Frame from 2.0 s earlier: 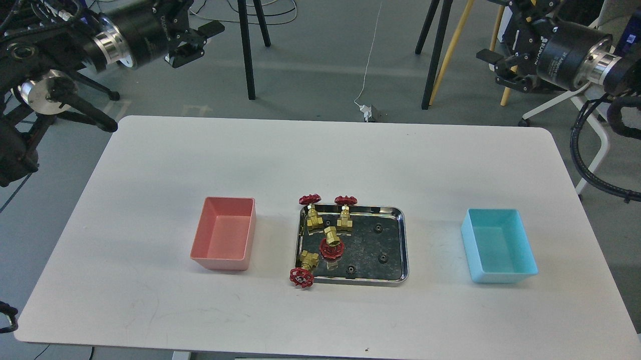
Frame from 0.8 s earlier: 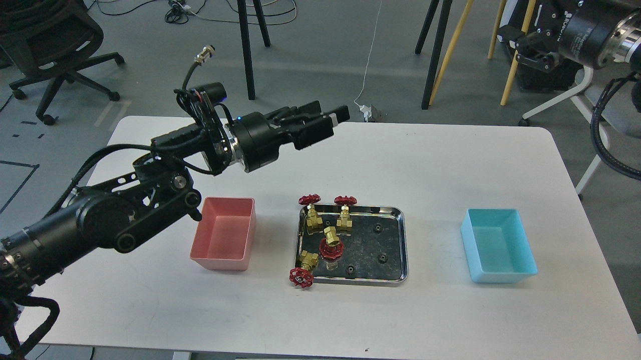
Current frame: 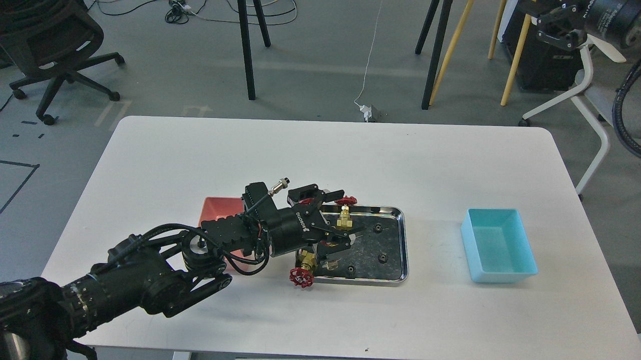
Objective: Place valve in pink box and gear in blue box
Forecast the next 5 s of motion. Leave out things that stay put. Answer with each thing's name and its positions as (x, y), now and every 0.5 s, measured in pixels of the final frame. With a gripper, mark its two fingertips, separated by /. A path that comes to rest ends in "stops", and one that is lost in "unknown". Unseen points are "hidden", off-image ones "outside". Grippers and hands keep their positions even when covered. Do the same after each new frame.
brass valve with red handwheel: (332, 243) (332, 243) (332, 243) (332, 243) (331, 245) (330, 232) (277, 192) (230, 202) (219, 218) (229, 224) (230, 225)
robot's left gripper: (361, 228)/(340, 196) (368, 245)/(347, 216) (357, 247)/(337, 218) (350, 238)/(337, 219) (349, 234)/(345, 229) (351, 228)/(348, 224) (293, 166)/(290, 162) (235, 185)/(232, 182) (226, 203)/(221, 200) (239, 209)/(217, 195) (199, 107)/(174, 114)
robot's right gripper: outside/(520, 0) outside/(518, 2) outside/(518, 2) outside/(518, 3) outside/(518, 4) outside/(516, 5) outside/(515, 5) outside/(515, 7) outside/(509, 10) outside/(508, 9) outside/(485, 39)

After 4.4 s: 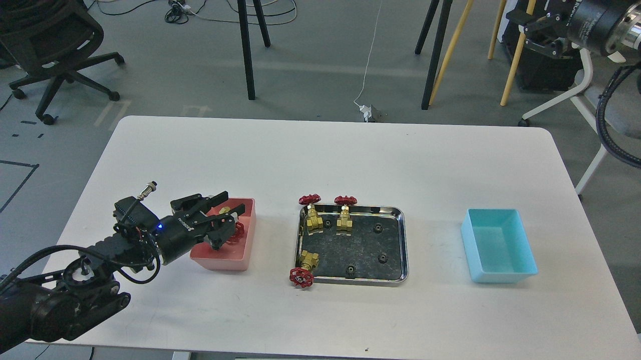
small black gear: (383, 258) (383, 258) (383, 258) (383, 258) hidden hidden hidden (378, 276) (375, 272) (412, 226) (487, 233)
robot's left gripper: (240, 210)/(218, 196) (210, 128)/(183, 130) outside outside outside outside outside outside outside outside outside
robot's right gripper: outside/(508, 9) outside/(491, 27) (398, 160)/(429, 159) (383, 251)/(407, 225) (362, 270)/(382, 242) (370, 273)/(390, 247) (371, 269)/(386, 250) (379, 266)/(387, 255) (380, 262)/(385, 257) (386, 205)/(390, 202) (504, 234)/(510, 233)

